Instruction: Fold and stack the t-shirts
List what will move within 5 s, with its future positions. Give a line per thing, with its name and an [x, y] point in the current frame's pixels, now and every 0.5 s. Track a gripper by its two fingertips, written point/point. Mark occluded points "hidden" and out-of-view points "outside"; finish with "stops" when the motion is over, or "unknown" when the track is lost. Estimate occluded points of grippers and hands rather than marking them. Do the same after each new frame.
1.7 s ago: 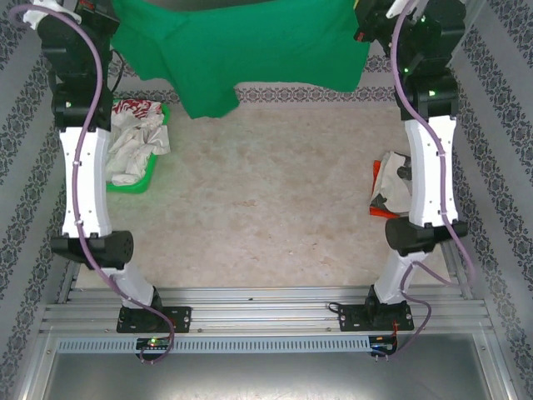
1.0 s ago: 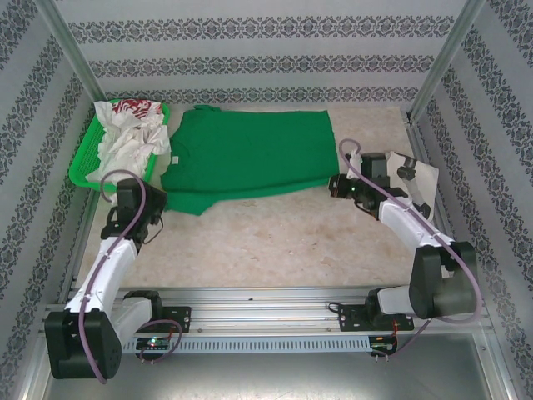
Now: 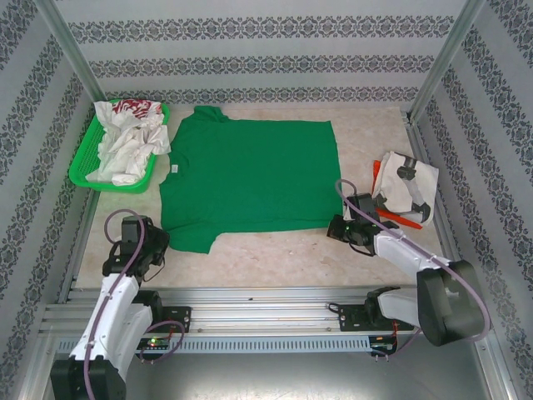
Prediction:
green t-shirt: [248, 177] [248, 179] [248, 180] [248, 180] [248, 180] [248, 178] [252, 190] [252, 179] [253, 174] [254, 172] [255, 169]
robot's left gripper: [165, 237]/[165, 237] [156, 252]/[165, 230] [159, 247]/[165, 233] [163, 246]/[167, 237] [167, 244]/[167, 244] [161, 247]/[161, 247] [162, 248]/[162, 248] [163, 213]/[163, 213] [167, 182]/[167, 182] [175, 165]/[175, 165] [180, 154]/[180, 154]
robot's right gripper: [332, 228]/[332, 228] [334, 231]/[334, 231] [333, 231]/[333, 231] [330, 226]/[330, 226] [330, 226]/[330, 226] [335, 221]/[335, 221] [341, 234]/[341, 234] [338, 208]/[338, 208] [336, 198]/[336, 198] [337, 189]/[337, 189] [337, 186]/[337, 186]

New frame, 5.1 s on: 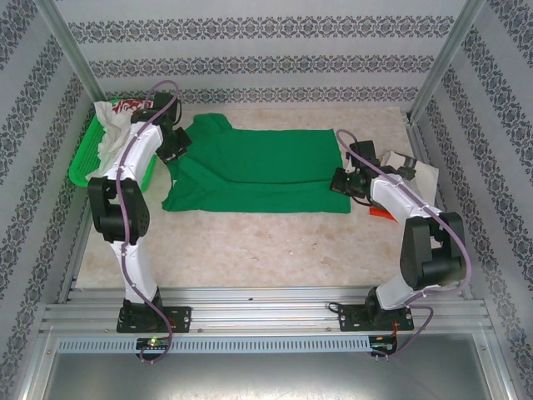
green t-shirt: [255, 168] [255, 168] [255, 168] [255, 168] [255, 168] [255, 168] [256, 170] [258, 188] [257, 205] stops
robot's left gripper: [180, 154]/[180, 154] [182, 145]/[182, 145] [183, 148]/[183, 148] [187, 147]/[187, 147] [186, 154]/[197, 146] [188, 165]/[211, 151] [193, 196]/[213, 181] [193, 224]/[212, 206] [190, 241]/[209, 222] [193, 168]/[208, 155] [185, 156]/[193, 150]
robot's right gripper: [337, 185]/[337, 185] [336, 186]/[336, 186] [335, 182]/[335, 182] [334, 182]/[334, 182] [328, 182]/[339, 185] [317, 177]/[334, 181] [306, 191]/[322, 195] [313, 214]/[328, 220] [318, 227]/[334, 233] [315, 179]/[331, 184] [320, 171]/[335, 177]

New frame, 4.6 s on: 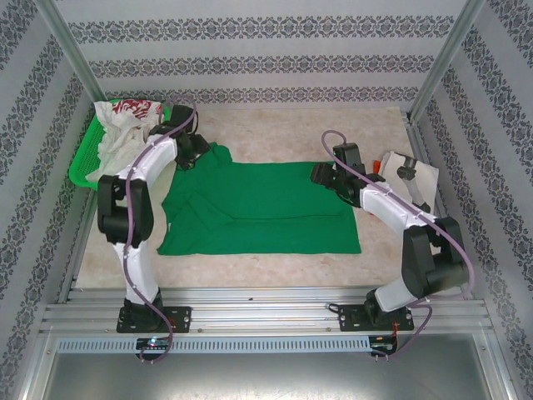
robot's left gripper: [190, 162]/[203, 151] [185, 157]/[193, 151] [186, 160]/[192, 155] [190, 156]/[190, 156] [190, 154]/[190, 154] [186, 146]/[186, 146] [187, 151]/[187, 151] [189, 153]/[189, 153] stops
robot's right gripper: [317, 173]/[333, 179] [321, 171]/[337, 177] [322, 170]/[338, 177] [322, 171]/[337, 177] [324, 168]/[339, 175] [335, 157]/[343, 162] stops

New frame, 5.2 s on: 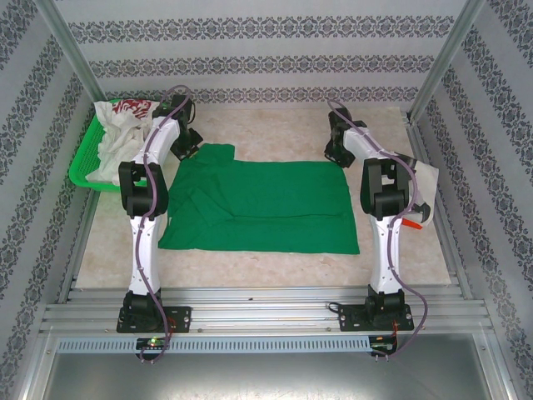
green t-shirt: [257, 203] [257, 203] [257, 203] [257, 203] [258, 203] [259, 205] [260, 212] [260, 217] [261, 221] stops
robot's left gripper: [190, 155]/[190, 155] [191, 155]/[191, 155] [191, 163]/[196, 159] [193, 159]/[193, 159] [192, 150]/[192, 150] [185, 154]/[185, 154] [182, 174]/[182, 174] [177, 189]/[177, 189] [174, 193]/[174, 193] [174, 212]/[174, 212] [171, 208]/[171, 208]
robot's right gripper: [336, 160]/[341, 163] [337, 161]/[337, 161] [336, 161]/[336, 161] [336, 161]/[336, 161] [338, 154]/[338, 154] [343, 164]/[343, 164] [347, 175]/[347, 175] [352, 187]/[352, 187] [354, 189]/[354, 189] [353, 206]/[353, 206] [354, 204]/[354, 204]

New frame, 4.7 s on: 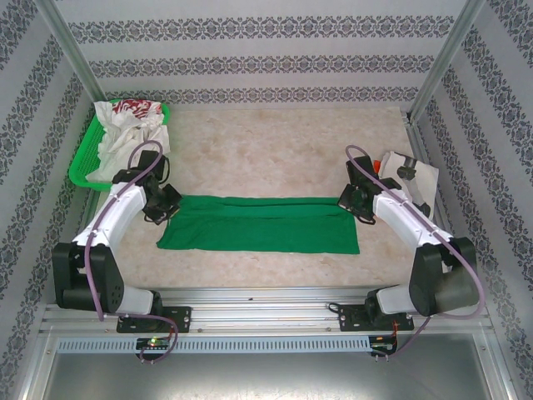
green t-shirt: [261, 224] [260, 225] [259, 226] [258, 227] [258, 227] [258, 227] [260, 228] [260, 228] [260, 228] [265, 208] [263, 201]
robot's left gripper: [174, 211]/[174, 211] [170, 209]/[170, 209] [171, 226]/[171, 226] [170, 230]/[170, 230] [172, 237]/[172, 237] [173, 238]/[173, 238] [174, 245]/[174, 245] [159, 243]/[176, 229] [182, 232]/[186, 228] [194, 187]/[198, 184] [206, 150]/[218, 142]
robot's right gripper: [352, 206]/[352, 206] [356, 209]/[356, 209] [354, 225]/[354, 225] [351, 230]/[351, 230] [350, 235]/[350, 235] [350, 207]/[350, 207] [353, 231]/[353, 231] [340, 209]/[360, 216] [299, 213]/[316, 216] [303, 211]/[319, 215] [289, 213]/[305, 217]

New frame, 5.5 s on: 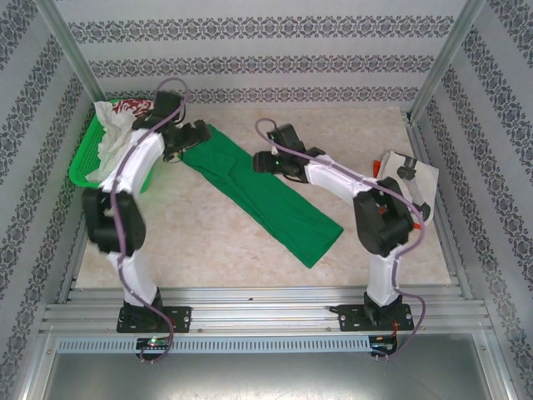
green t-shirt: [261, 194] [261, 194] [274, 189] [299, 189] [303, 191] [295, 193] [277, 196] [272, 194] stops
robot's left gripper: [179, 150]/[204, 137] [170, 207]/[197, 195] [192, 205]/[215, 191] [246, 193]/[269, 189] [304, 215]/[317, 233] [288, 221]/[298, 241] [266, 222]/[278, 242] [265, 222]/[278, 242] [256, 198]/[273, 213] [229, 194]/[247, 212] [210, 213]/[230, 231]
robot's right gripper: [257, 164]/[274, 164] [210, 158]/[224, 157] [234, 146]/[246, 151] [278, 137]/[291, 143] [293, 134]/[306, 141] [278, 136]/[290, 142] [264, 139]/[277, 144] [253, 139]/[266, 144] [264, 143]/[280, 144] [276, 200]/[293, 190] [271, 265]/[273, 244]

